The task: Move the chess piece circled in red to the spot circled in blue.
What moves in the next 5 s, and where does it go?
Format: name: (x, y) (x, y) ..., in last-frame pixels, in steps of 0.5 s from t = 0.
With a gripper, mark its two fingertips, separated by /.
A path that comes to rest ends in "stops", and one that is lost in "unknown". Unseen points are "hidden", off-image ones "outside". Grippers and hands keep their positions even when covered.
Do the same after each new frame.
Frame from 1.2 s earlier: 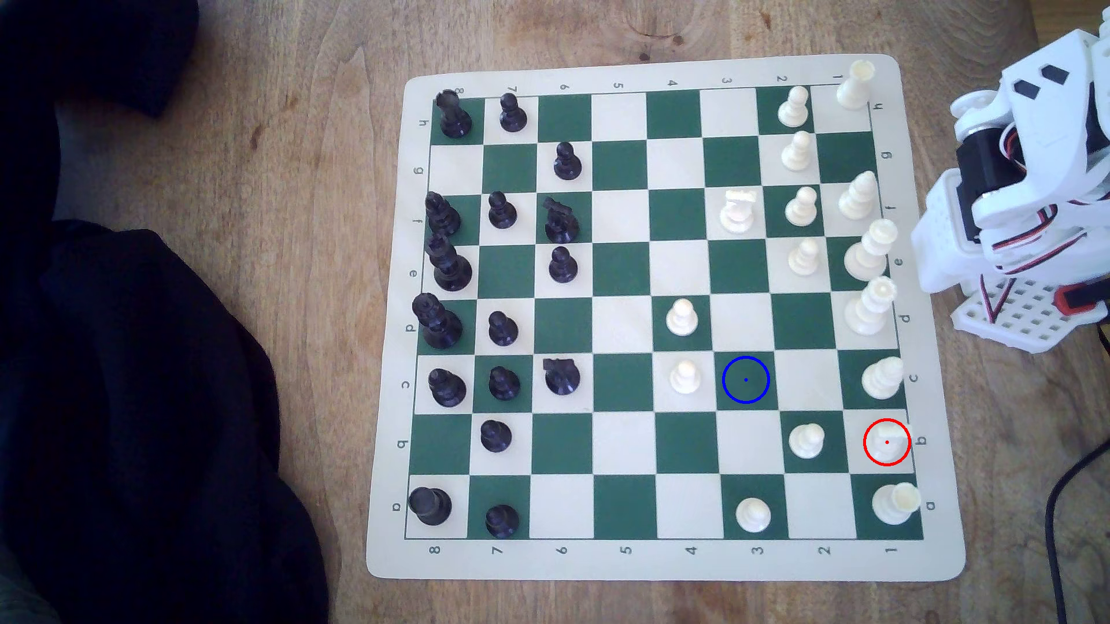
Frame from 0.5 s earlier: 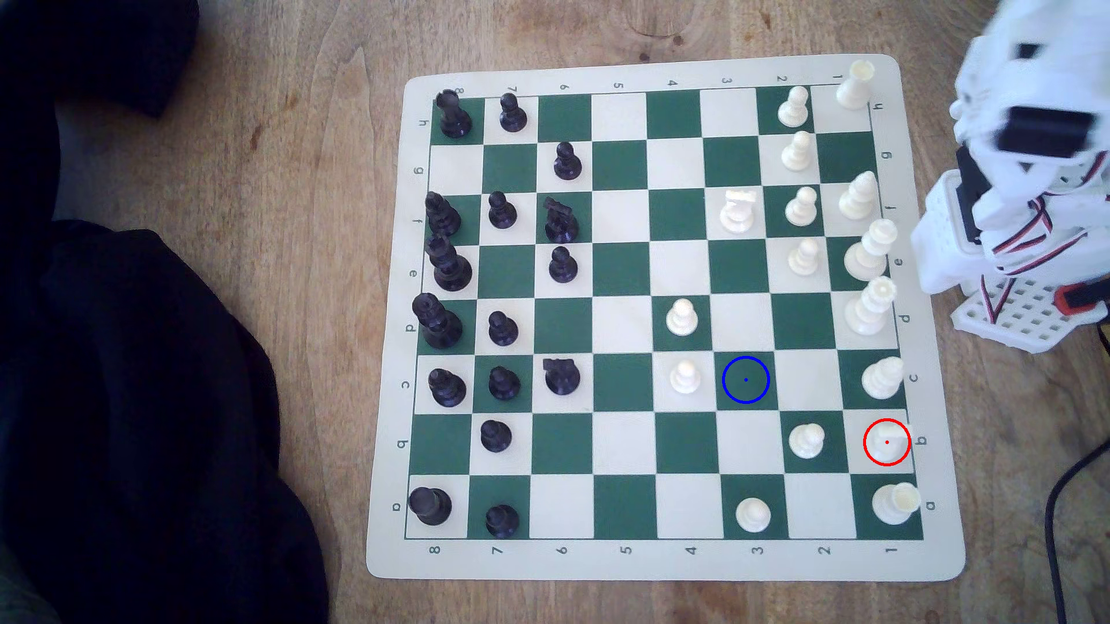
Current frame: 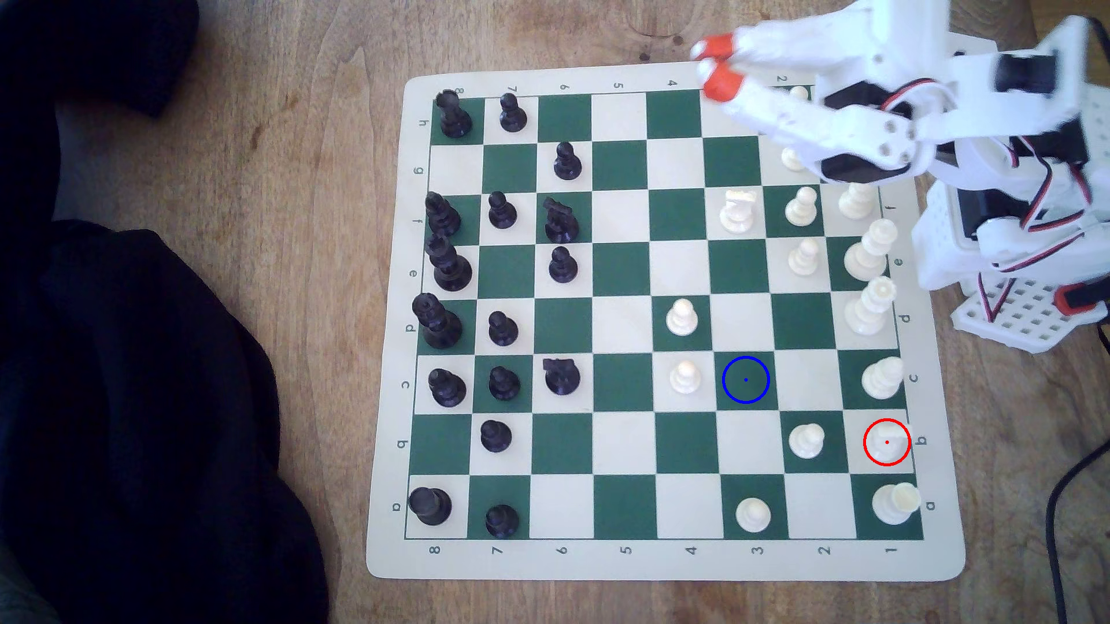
white chess knight: (886, 442) (886, 442) (886, 442) (886, 442) (886, 442) (886, 442) (886, 442) (887, 441) (879, 431) (831, 411) (784, 392)
gripper: (693, 71)/(693, 72) (800, 232)/(800, 232) (904, 331)/(913, 345) (896, 380)/(918, 413) (896, 399)/(909, 416) (891, 423)/(906, 444) (883, 425)/(899, 448) (882, 440)/(898, 463) (901, 417)/(904, 421) (852, 415)/(855, 420) (759, 391)/(761, 396)

